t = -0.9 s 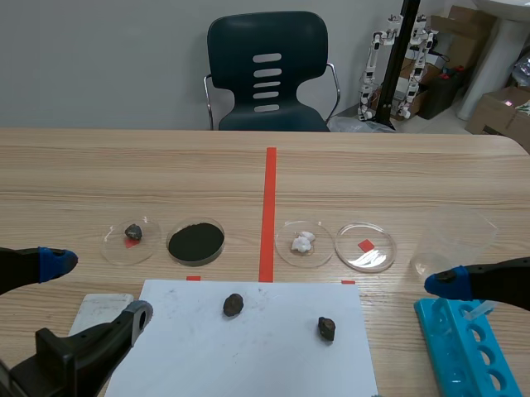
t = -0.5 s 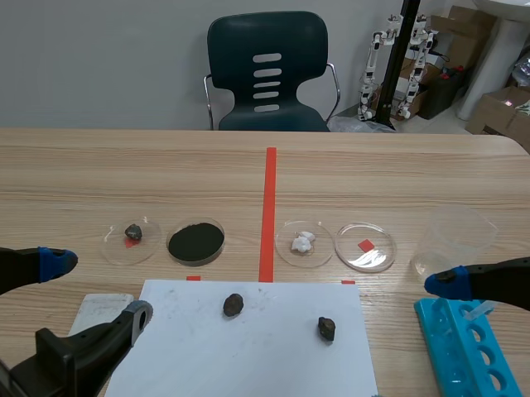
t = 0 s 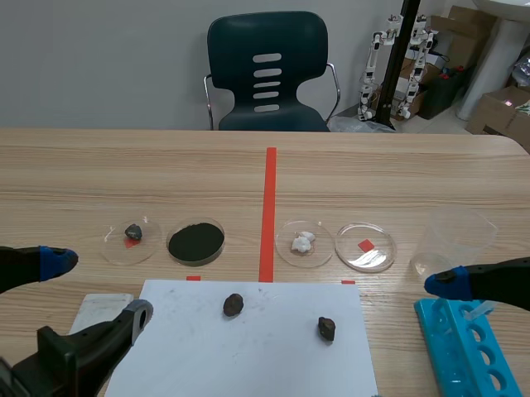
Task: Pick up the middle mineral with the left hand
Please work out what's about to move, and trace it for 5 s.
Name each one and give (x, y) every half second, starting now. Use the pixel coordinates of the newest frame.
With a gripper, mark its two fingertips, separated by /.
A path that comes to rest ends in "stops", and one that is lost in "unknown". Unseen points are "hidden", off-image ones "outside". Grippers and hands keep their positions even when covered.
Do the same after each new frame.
robot's left gripper: (73, 263)/(136, 302) (116, 279)/(180, 311) (145, 317)/(215, 324) (203, 284)/(268, 288) (196, 291)/(259, 287) (191, 302)/(254, 301) (198, 300)/(251, 299) (205, 304)/(248, 303) (217, 303)/(235, 303) (219, 303)/(234, 302) (213, 276)/(228, 275)

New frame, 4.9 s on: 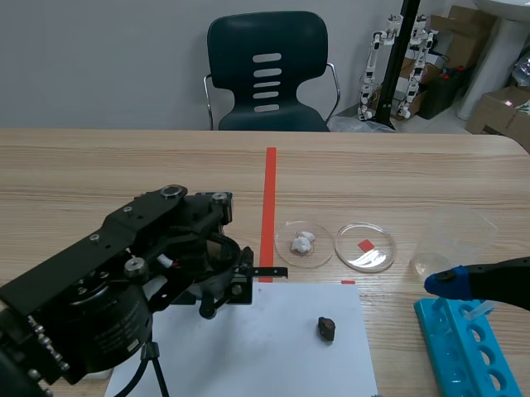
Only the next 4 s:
dark rounded mineral rock: hidden hidden (120, 231) (96, 261) (86, 274) stops
robot's left gripper: (214, 290)/(229, 290) (178, 245)/(193, 245) (116, 229)/(132, 233) (77, 252)/(94, 262) (77, 269)/(95, 282) stops

